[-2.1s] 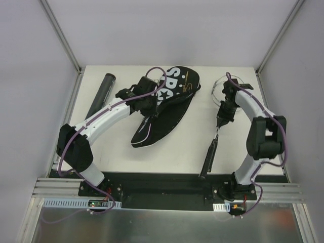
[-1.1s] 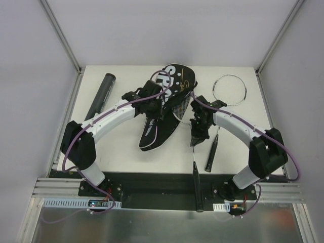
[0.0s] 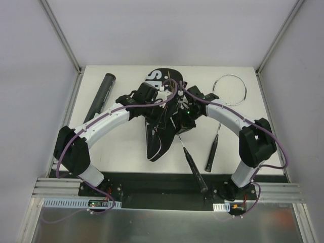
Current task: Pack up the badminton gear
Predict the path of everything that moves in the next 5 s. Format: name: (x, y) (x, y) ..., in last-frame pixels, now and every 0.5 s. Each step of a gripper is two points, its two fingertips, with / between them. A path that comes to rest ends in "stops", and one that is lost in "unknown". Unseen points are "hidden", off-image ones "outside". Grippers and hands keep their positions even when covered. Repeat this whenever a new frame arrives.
black racket bag: (163, 110) (164, 114) (168, 115) (175, 114) (183, 113) (182, 113) (166, 115) (166, 116) (167, 117) (171, 123) (170, 119)
badminton racket: (178, 133) (171, 122) (170, 118) (174, 116) (180, 114) (184, 112) hidden hidden hidden hidden hidden
robot's left gripper: (165, 127)/(165, 127) (167, 132)/(167, 132) (167, 131)/(168, 132) (169, 130)/(170, 130) (172, 130)/(173, 130) (175, 138)/(175, 138) (169, 139)/(169, 139) (167, 141)/(167, 141) (164, 136)/(170, 137) (166, 125)/(175, 127) (164, 121)/(165, 121)
robot's right gripper: (176, 133)/(176, 133) (169, 116)/(169, 116) (171, 110)/(171, 110) (179, 110)/(179, 110) (187, 107)/(187, 107) (181, 111)/(185, 113) (184, 125)/(197, 130) (171, 107)/(181, 116) (170, 111)/(170, 111) (171, 114)/(171, 114) (179, 111)/(194, 119)

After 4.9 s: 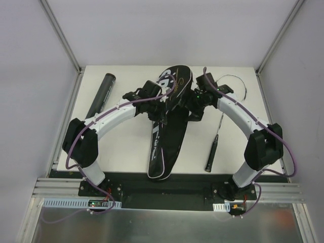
black racket bag: (170, 119) (170, 119) (170, 120) (170, 120) (169, 119) (169, 114) (169, 118) (170, 124) (174, 124) (178, 122) (178, 127)
badminton racket: (221, 122) (221, 122) (221, 122) (221, 122) (220, 128) (208, 147) (195, 144) (183, 131) (179, 124) (179, 121) hidden
robot's left gripper: (166, 122)/(166, 122) (165, 122)/(165, 122) (166, 122)/(167, 123) (167, 121)/(167, 121) (165, 120)/(166, 121) (163, 115)/(164, 115) (164, 117)/(164, 117) (175, 127)/(175, 127) (177, 124)/(177, 124) (178, 121)/(178, 121) (181, 127)/(182, 127)
robot's right gripper: (173, 110)/(186, 119) (214, 114)/(229, 121) (218, 118)/(229, 121) (220, 123)/(225, 124) (222, 127)/(222, 127) (209, 149)/(209, 149) (194, 145)/(194, 145) (180, 124)/(180, 124) (179, 118)/(179, 118) (180, 117)/(180, 117) (186, 117)/(186, 117)

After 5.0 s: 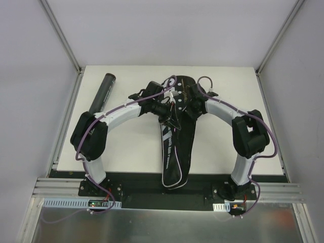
black racket bag: (178, 128) (171, 132) (170, 129) (168, 130) (166, 134) (165, 140) (166, 138) (165, 132) (163, 134) stops
robot's left gripper: (181, 128)/(181, 128) (179, 128)/(179, 128) (173, 127)/(174, 126) (171, 128)/(171, 128) (165, 130)/(168, 130) (171, 127)/(181, 132) (174, 128)/(176, 129) (172, 120)/(173, 120) stops
robot's right gripper: (187, 117)/(187, 117) (177, 118)/(179, 120) (189, 130)/(201, 133) (178, 112)/(185, 115) (182, 112)/(182, 112) (182, 116)/(182, 116) (184, 117)/(184, 117) (204, 110)/(209, 115) (208, 90)/(210, 94) (208, 88)/(208, 91) (205, 90)/(205, 91)

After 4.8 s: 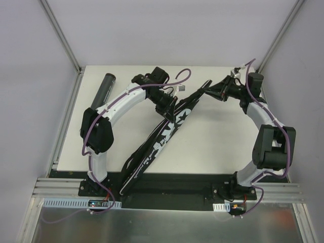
black racket bag: (163, 134) (163, 134) (162, 135) (164, 131) (165, 129) (166, 129) (166, 129) (166, 129) (165, 132) (162, 134) (159, 128)
robot's left gripper: (173, 121)/(174, 121) (173, 121)/(174, 121) (172, 122)/(173, 122) (172, 116)/(173, 117) (173, 116)/(173, 116) (173, 116)/(174, 116) (173, 116)/(174, 116) (174, 116)/(174, 117) (173, 118)/(173, 118) (166, 125)/(167, 125) (168, 114)/(169, 114)
robot's right gripper: (205, 89)/(205, 91) (204, 92)/(205, 92) (202, 93)/(202, 93) (182, 112)/(182, 112) (199, 97)/(201, 100) (197, 90)/(199, 94) (198, 88)/(199, 90) (198, 86)/(199, 88) (197, 90)/(197, 90) (191, 102)/(191, 102) (200, 96)/(200, 96)

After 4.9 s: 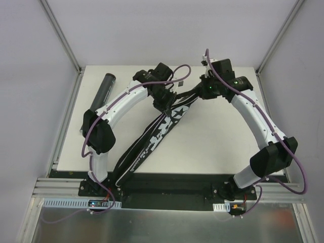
black racket bag: (160, 129) (153, 123) (157, 125) (158, 129) (156, 133) (172, 126) (175, 135) (186, 136) stops
robot's left gripper: (168, 114)/(169, 115) (165, 113)/(165, 114) (167, 116)/(169, 118) (166, 125)/(173, 130) (162, 131)/(162, 132) (176, 119)/(178, 121) (169, 129)/(174, 133) (174, 131)/(176, 133) (178, 139)/(184, 145) (181, 145)/(188, 155) (186, 147)/(193, 158)
robot's right gripper: (200, 96)/(200, 96) (200, 106)/(200, 106) (191, 112)/(191, 112) (199, 110)/(199, 110) (198, 107)/(198, 107) (185, 119)/(185, 119) (194, 107)/(194, 107) (200, 97)/(203, 99) (219, 121)/(228, 130) (217, 127)/(223, 133) (218, 127)/(225, 134)

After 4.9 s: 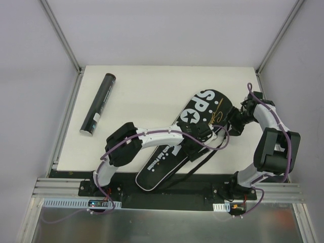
black racket bag: (186, 136) (187, 135) (181, 131) (182, 131) (186, 125) (186, 125) (180, 131) (170, 136) (165, 136) (165, 140) (164, 140)
robot's left gripper: (186, 147)/(193, 159) (189, 150)/(190, 152) (184, 146)/(184, 146) (186, 142)/(186, 142) (180, 133)/(186, 136) (172, 123)/(180, 126) (173, 120)/(181, 123) (179, 125)/(187, 133) (178, 126)/(178, 127) (176, 132)/(177, 132) (178, 132)/(178, 132)
robot's right gripper: (218, 127)/(225, 134) (218, 128)/(226, 135) (207, 129)/(215, 139) (197, 125)/(202, 132) (199, 105)/(199, 105) (195, 104)/(195, 104) (194, 110)/(194, 110) (192, 116)/(192, 116) (189, 111)/(193, 119) (196, 111)/(200, 113) (197, 116)/(203, 117)

